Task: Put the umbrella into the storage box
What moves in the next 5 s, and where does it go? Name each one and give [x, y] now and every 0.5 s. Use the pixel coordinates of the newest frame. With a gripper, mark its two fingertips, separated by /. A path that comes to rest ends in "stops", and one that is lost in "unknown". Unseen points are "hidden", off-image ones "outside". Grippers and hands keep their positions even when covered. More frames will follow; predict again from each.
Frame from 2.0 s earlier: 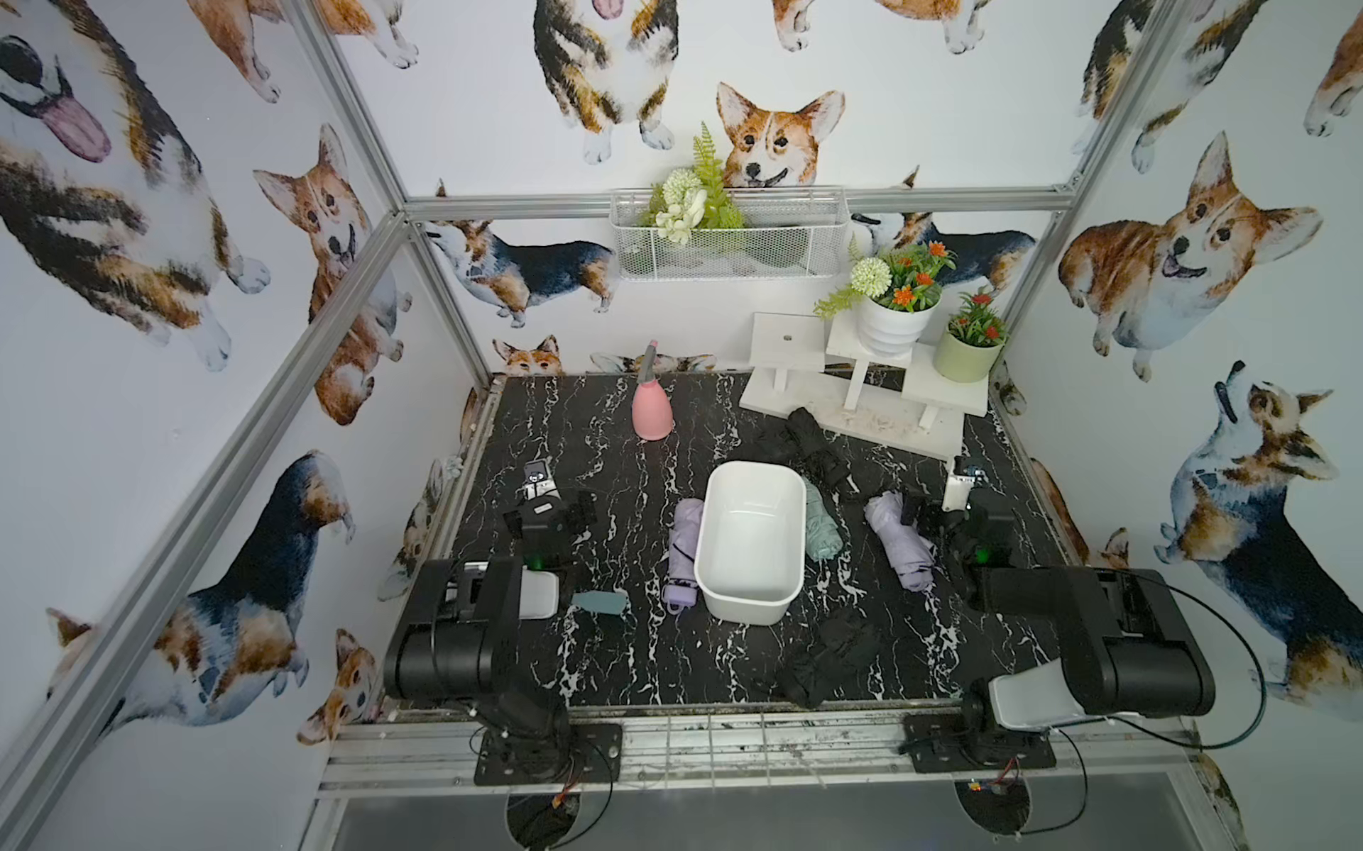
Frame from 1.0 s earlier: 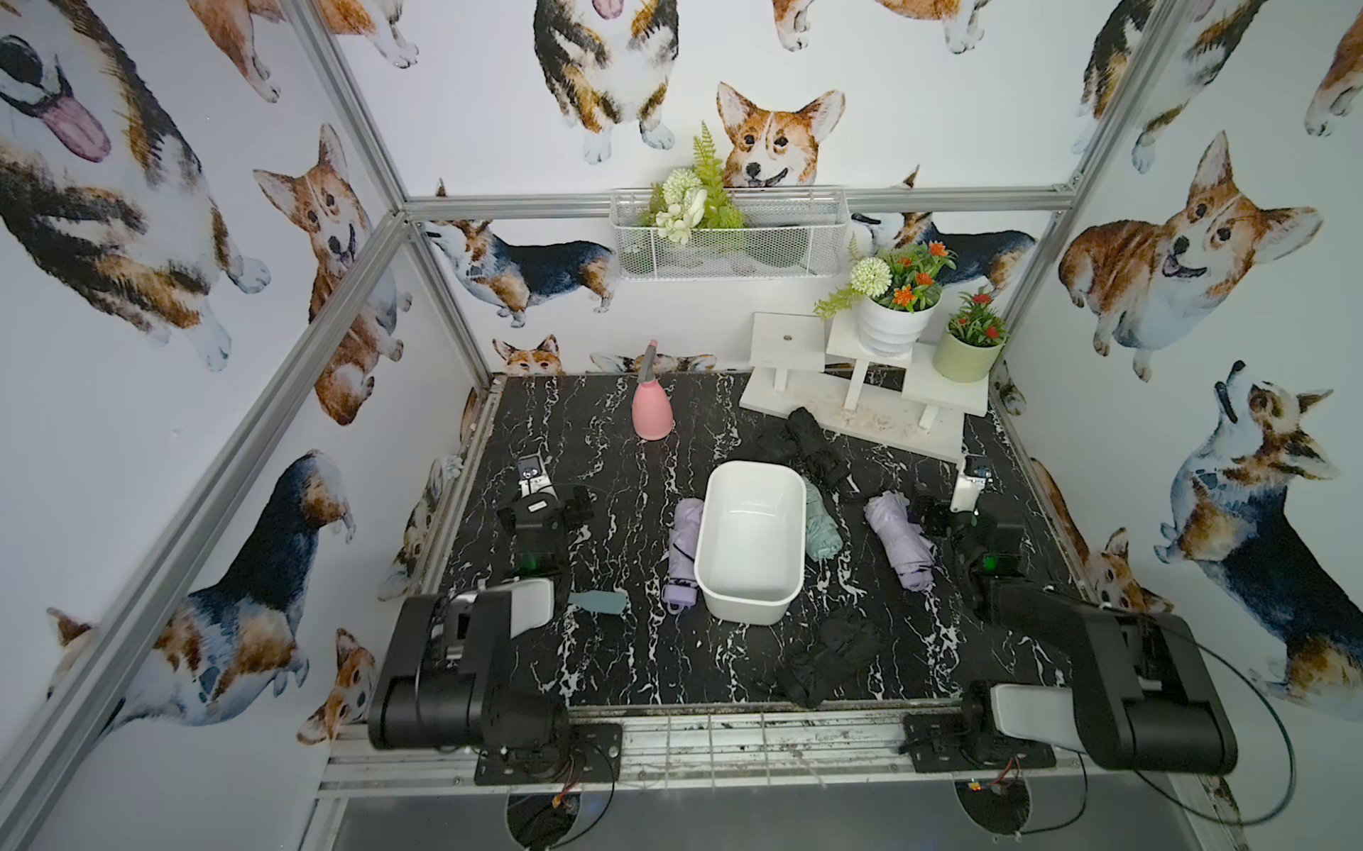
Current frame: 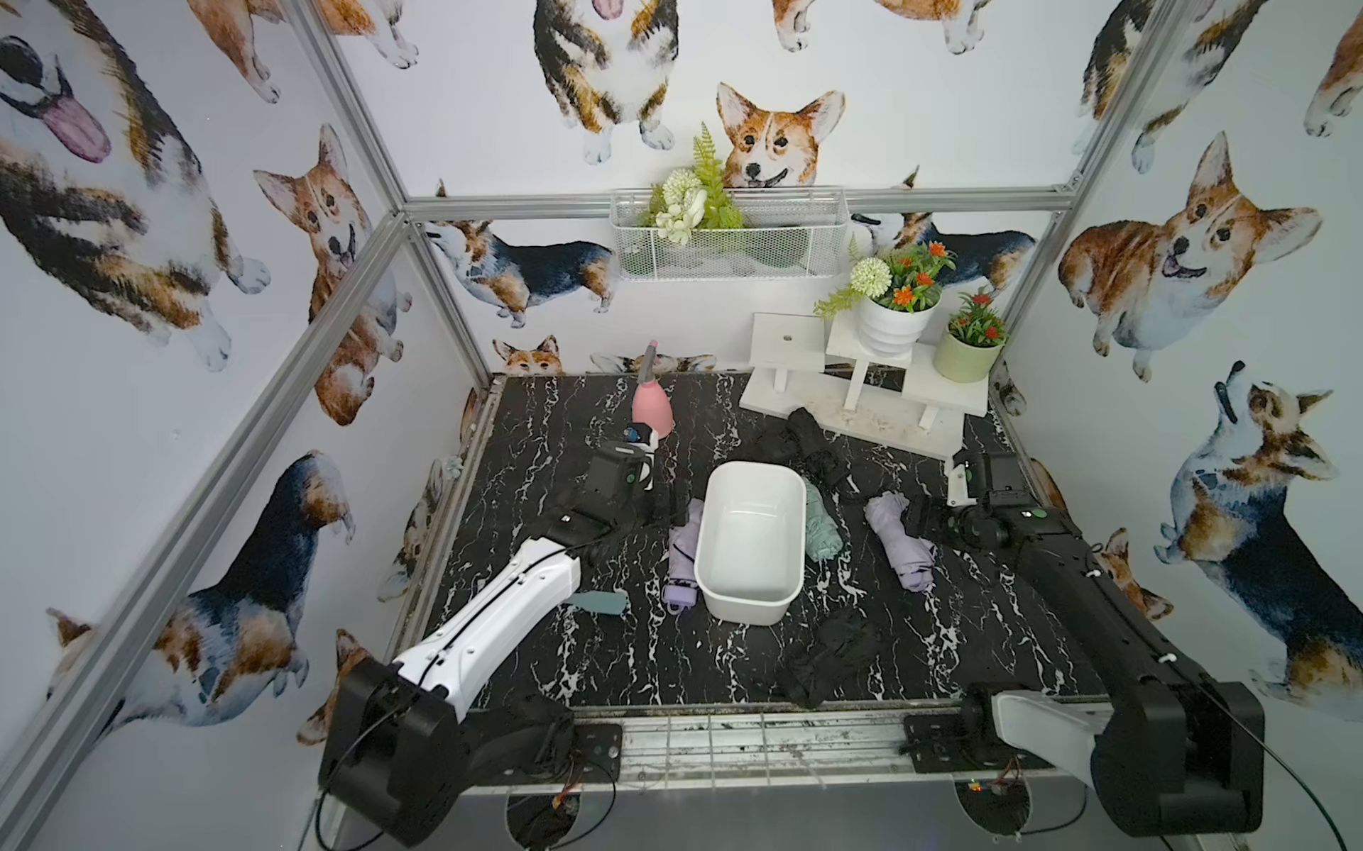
lavender folded umbrella: [901, 540] [900, 540] [900, 536] [905, 508] [879, 474] [789, 471] [752, 490] [738, 509] [731, 517] [735, 528] [745, 536]
robot's left gripper: [643, 486]/[691, 489] [660, 483]/[708, 489] [662, 486]/[710, 492] [651, 491]/[703, 496] [642, 500]/[694, 505] [645, 498]/[697, 501] [647, 506]/[698, 508] [644, 508]/[695, 511] [642, 510]/[694, 513] [641, 511]/[692, 514] [637, 537]/[684, 534]
robot's right gripper: [902, 517]/[945, 530] [889, 533]/[932, 543] [886, 535]/[908, 540] [902, 504]/[923, 508] [874, 467]/[892, 473] [775, 463]/[791, 469] [748, 486]/[763, 495] [735, 508]/[749, 517] [725, 507]/[743, 519] [728, 490]/[753, 506] [805, 463]/[836, 478]

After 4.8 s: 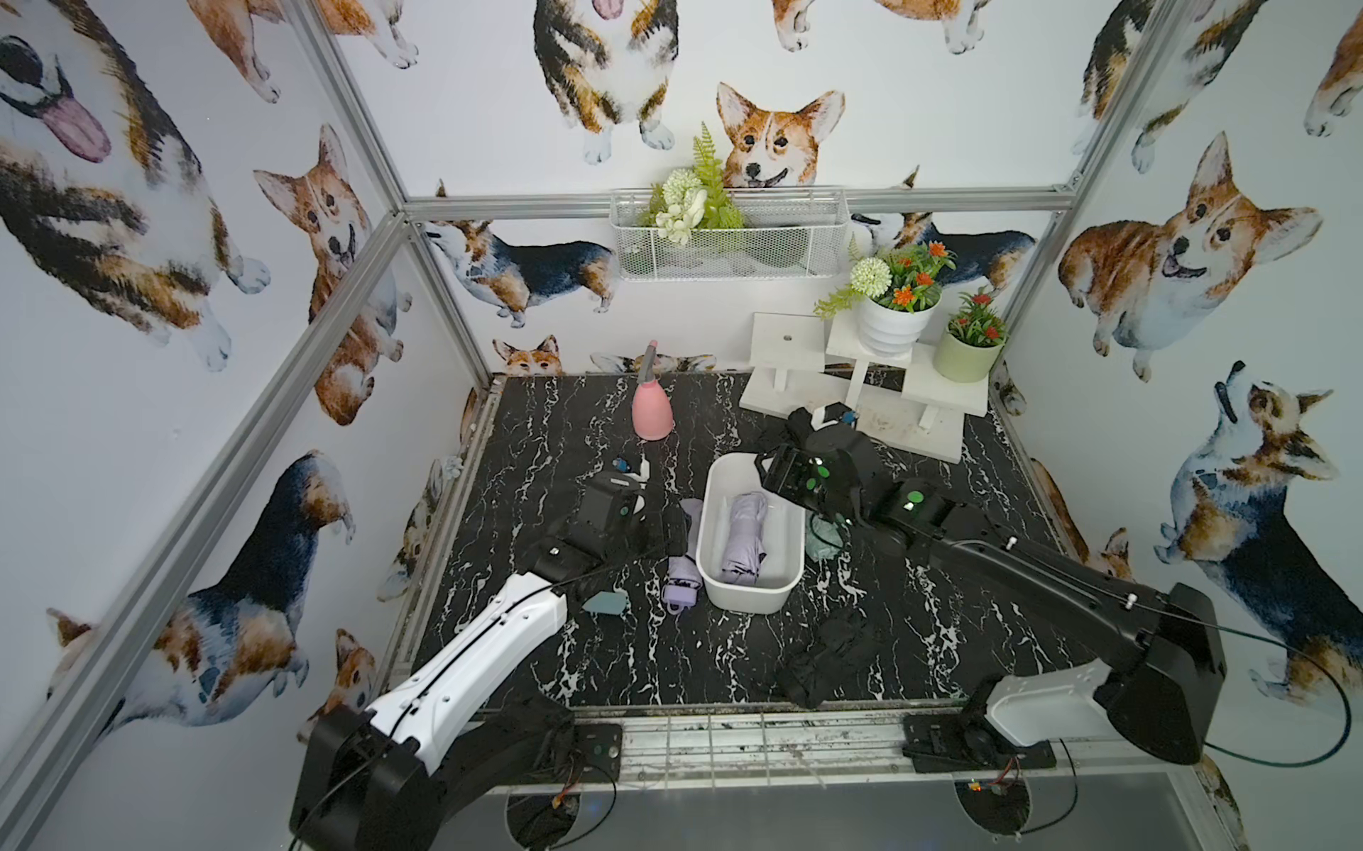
lavender folded umbrella: [684, 553] [684, 553] [685, 553] [679, 540] [678, 502] [706, 480] [741, 498] [771, 515] [779, 521] stops
robot's left gripper: [637, 520]/[689, 520] [648, 552]/[691, 547] [663, 552]/[691, 546] [674, 542]/[681, 540] [651, 491]/[657, 490] [717, 464]/[722, 464] [750, 482]/[755, 481] [760, 501]/[765, 500] [766, 509]/[771, 508] [741, 494]/[785, 491] [718, 481]/[760, 479]
robot's right gripper: [758, 460]/[788, 475] [824, 477]/[857, 491] [818, 486]/[850, 497] [821, 496]/[852, 507] [823, 497]/[854, 508] [823, 485]/[854, 493] [843, 491]/[874, 500] [846, 498]/[875, 508] [849, 497]/[880, 508] [840, 497]/[867, 507] [830, 488]/[858, 496]

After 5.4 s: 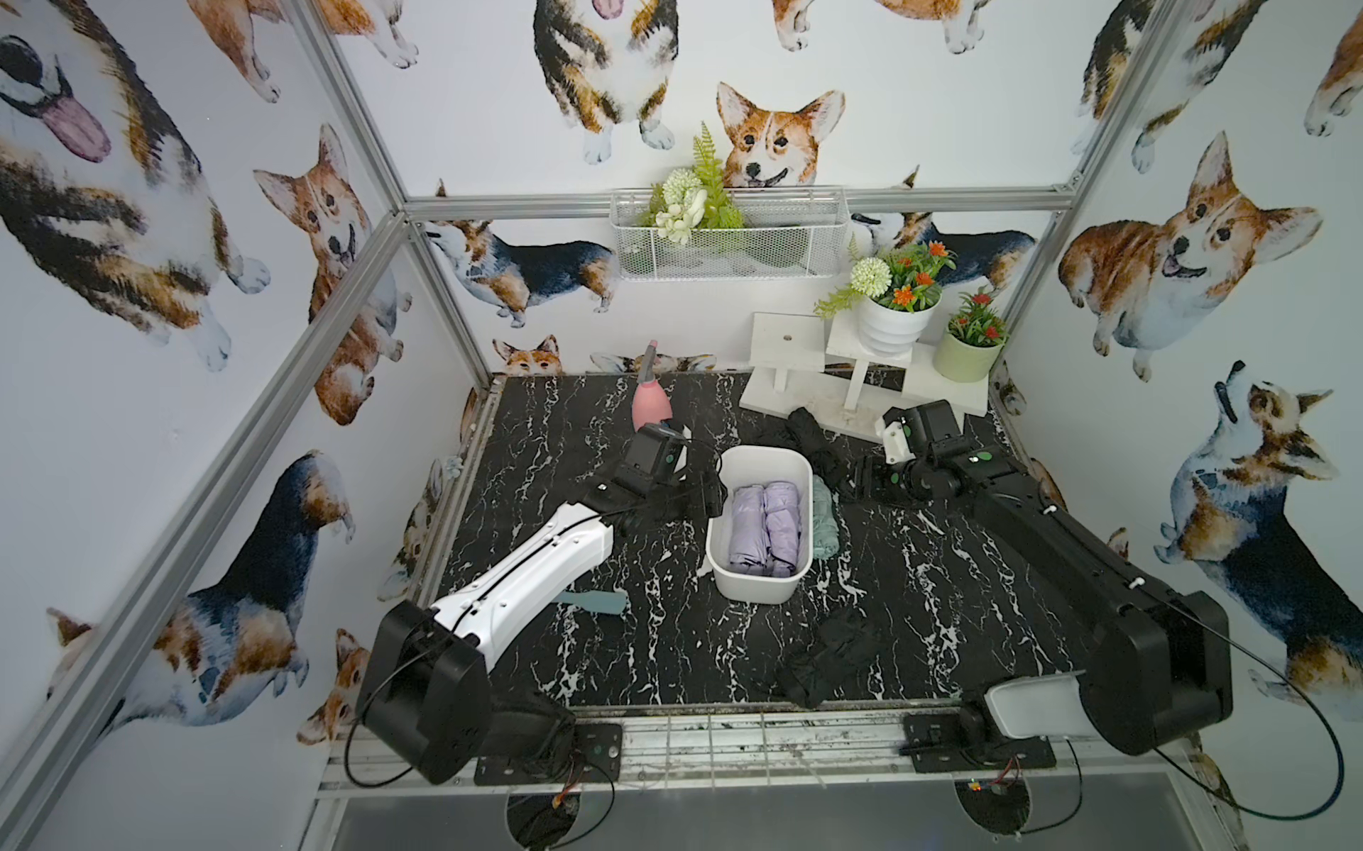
mint green folded umbrella: [818, 517] [818, 517] [818, 517] [845, 493] [842, 452] [810, 428] [785, 420] [779, 420] stops
robot's left gripper: [686, 496]/[726, 492] [691, 503]/[730, 501] [689, 505]/[728, 504] [686, 494]/[725, 493] [673, 467]/[714, 464] [660, 444]/[704, 439] [654, 425]/[697, 424] [702, 415]/[736, 424] [736, 423]/[763, 435] [753, 438]/[766, 445] [757, 432]/[762, 433]
robot's right gripper: [843, 485]/[872, 491] [816, 513]/[847, 520] [802, 516]/[831, 526] [841, 498]/[853, 502] [847, 461]/[858, 456] [816, 428]/[824, 412] [789, 417]/[790, 405] [783, 422]/[781, 416] [780, 426]/[779, 421] [775, 428]/[774, 422] [772, 411]/[776, 393]

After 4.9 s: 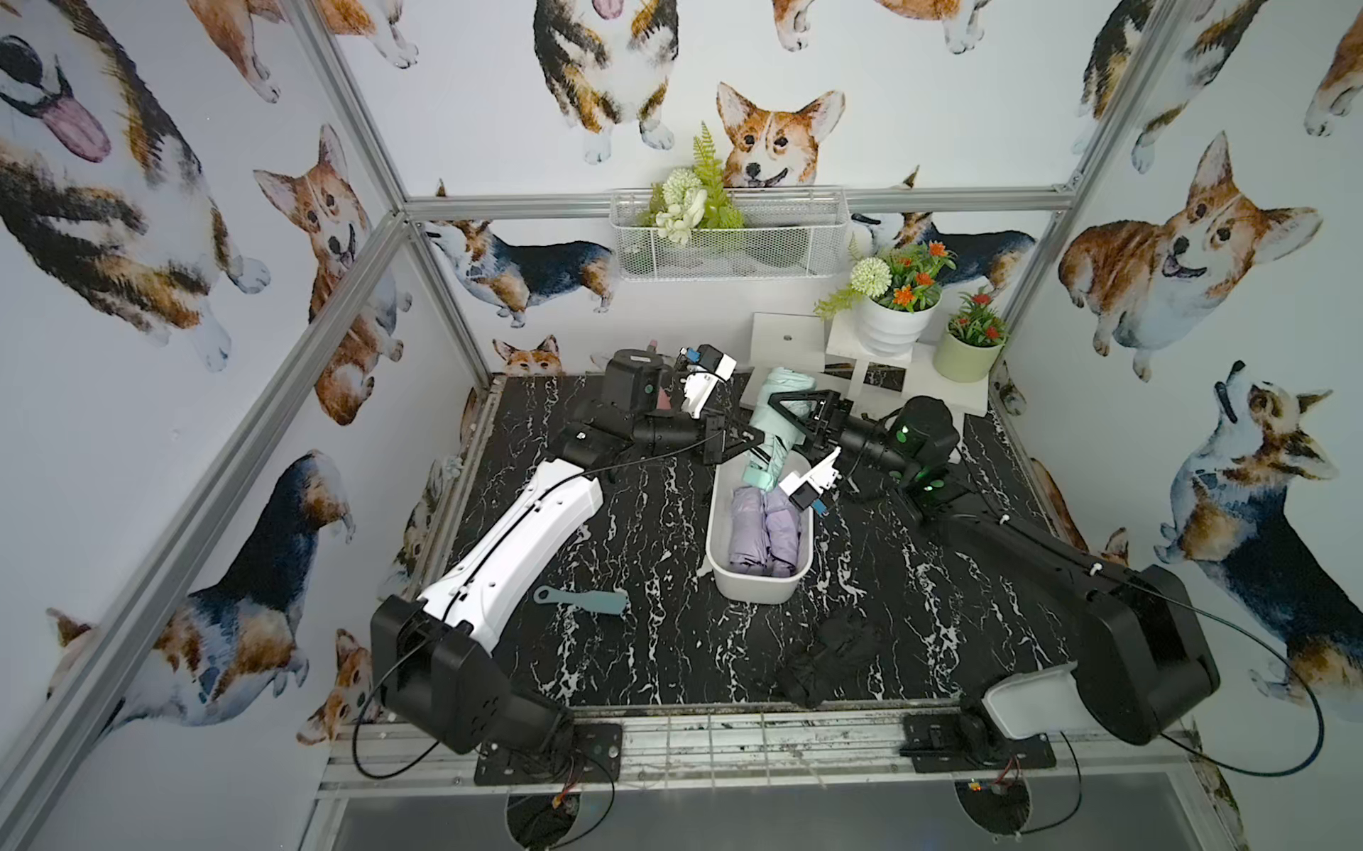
mint green folded umbrella: [777, 428] [752, 425] [758, 455] [757, 480] [742, 499] [739, 514] stops
black folded umbrella: [826, 657] [826, 657] [826, 657] [826, 657] [826, 657] [826, 657] [826, 657] [826, 657] [826, 657] [835, 636] [866, 583]
robot's left gripper: [759, 435]/[763, 437] [735, 426]/[738, 427] [746, 454]/[750, 455] [748, 481]/[752, 482] [740, 493]/[744, 494] [722, 481]/[768, 483] [692, 479]/[739, 479] [692, 490]/[738, 493] [688, 492]/[733, 495] [679, 497]/[723, 499] [674, 494]/[717, 496]
robot's right gripper: [771, 414]/[772, 398] [788, 411]/[810, 382] [844, 391]/[882, 369] [871, 442]/[908, 440] [863, 461]/[897, 464] [858, 470]/[892, 475] [849, 519]/[878, 532] [836, 611]/[870, 637] [832, 641]/[867, 677] [818, 626]/[848, 659] [870, 554]/[887, 566]

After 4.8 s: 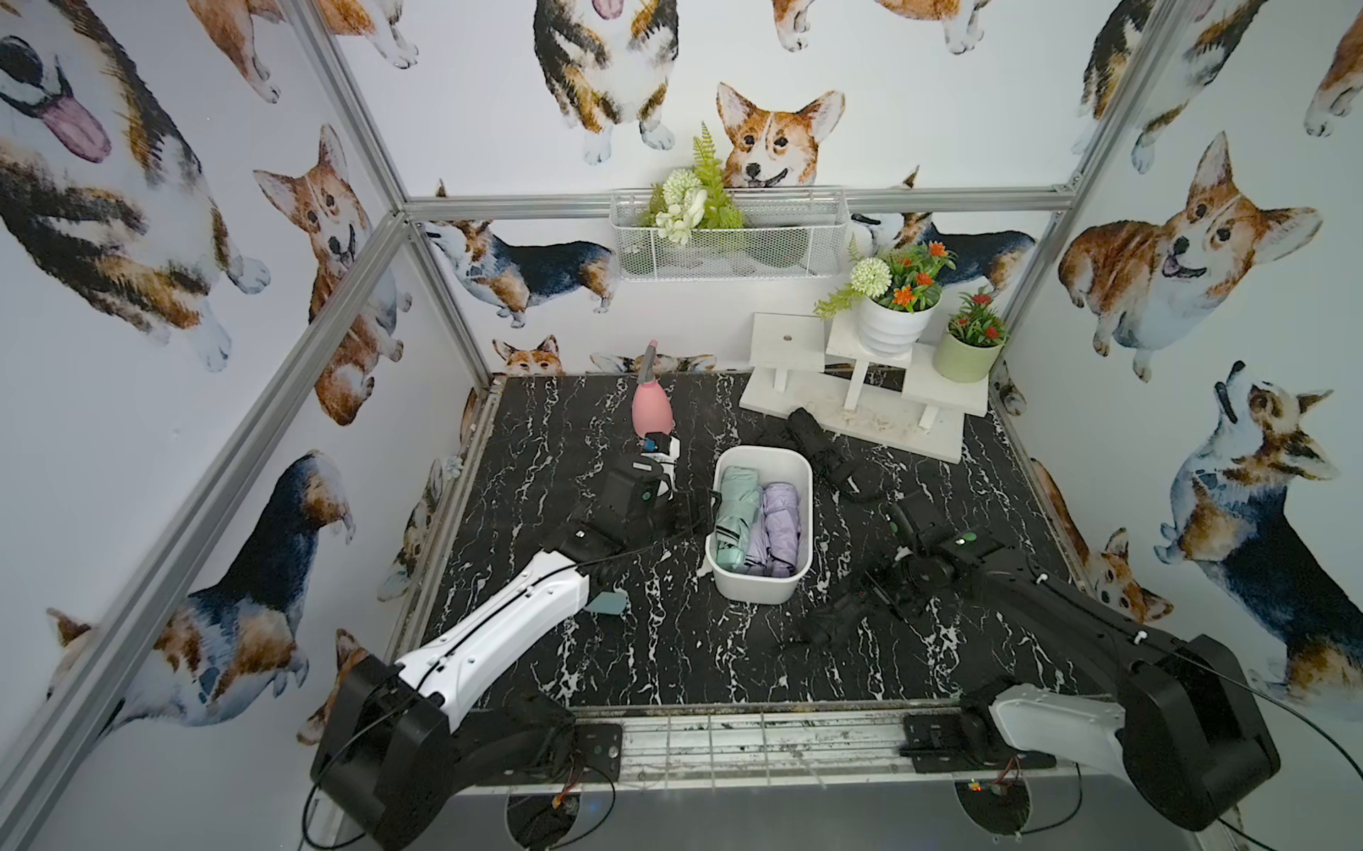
lavender folded umbrella: [750, 530] [750, 530] [750, 530] [750, 530] [750, 530] [750, 530] [750, 530] [748, 532] [708, 542] [654, 543] [643, 543]
lavender folded umbrella: [782, 528] [782, 528] [782, 528] [782, 528] [782, 528] [782, 528] [781, 528] [780, 529] [742, 542] [683, 534] [671, 532]
mint green folded umbrella: [737, 517] [737, 517] [737, 517] [737, 517] [736, 517] [735, 517] [735, 517] [733, 519] [695, 528] [635, 533] [622, 534]
black folded umbrella: [852, 608] [887, 545] [874, 467] [818, 456] [788, 483] [775, 506] [773, 511] [771, 512] [733, 523] [670, 519] [656, 517]
white storage box: [760, 523] [760, 523] [760, 523] [760, 523] [760, 523] [760, 523] [760, 523] [757, 525] [719, 534] [662, 534] [650, 534]
robot's left gripper: [675, 495]/[719, 497] [671, 492]/[715, 493] [666, 495]/[709, 495] [658, 498]/[701, 495] [655, 503]/[698, 499] [659, 502]/[703, 499] [704, 478]/[726, 477] [714, 488]/[725, 488] [690, 497]/[694, 496] [604, 511]/[607, 509] [581, 509]/[619, 491]
robot's right gripper: [851, 591]/[865, 607] [892, 529]/[910, 537] [888, 450]/[907, 454] [813, 433]/[830, 432] [779, 480]/[795, 482] [778, 484]/[814, 486] [834, 472]/[866, 480] [840, 474]/[871, 484] [834, 470]/[864, 480] [802, 448]/[829, 451] [780, 442]/[807, 453]

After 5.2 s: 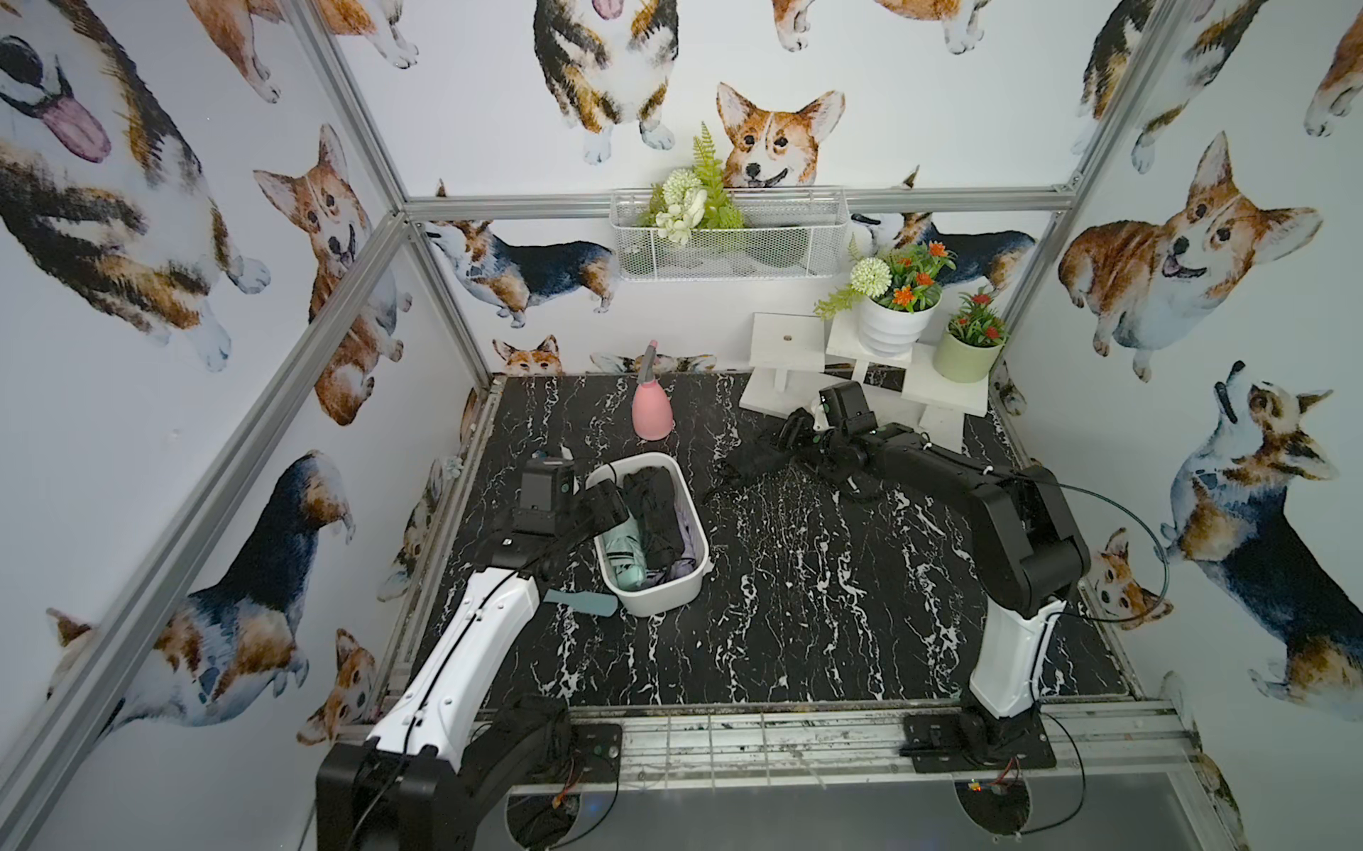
black folded umbrella: [760, 451] [752, 453] [752, 453] [760, 436] [743, 427] [688, 459] [637, 503] [627, 530] stops
robot's left gripper: [586, 511]/[623, 493] [588, 516]/[627, 498] [588, 516]/[627, 498] [578, 518]/[620, 498] [557, 528]/[604, 504] [537, 529]/[585, 500] [537, 527]/[585, 497] [538, 514]/[586, 485] [623, 476]/[670, 459] [664, 454]/[711, 441] [634, 457]/[682, 440]
robot's right gripper: [769, 441]/[791, 460] [754, 439]/[767, 466] [752, 442]/[764, 467] [768, 428]/[775, 439] [753, 411]/[765, 413] [675, 459]/[685, 456] [627, 499]/[642, 498] [636, 514]/[662, 513] [766, 447]/[794, 450] [824, 465]/[854, 452] [806, 457]/[832, 444]

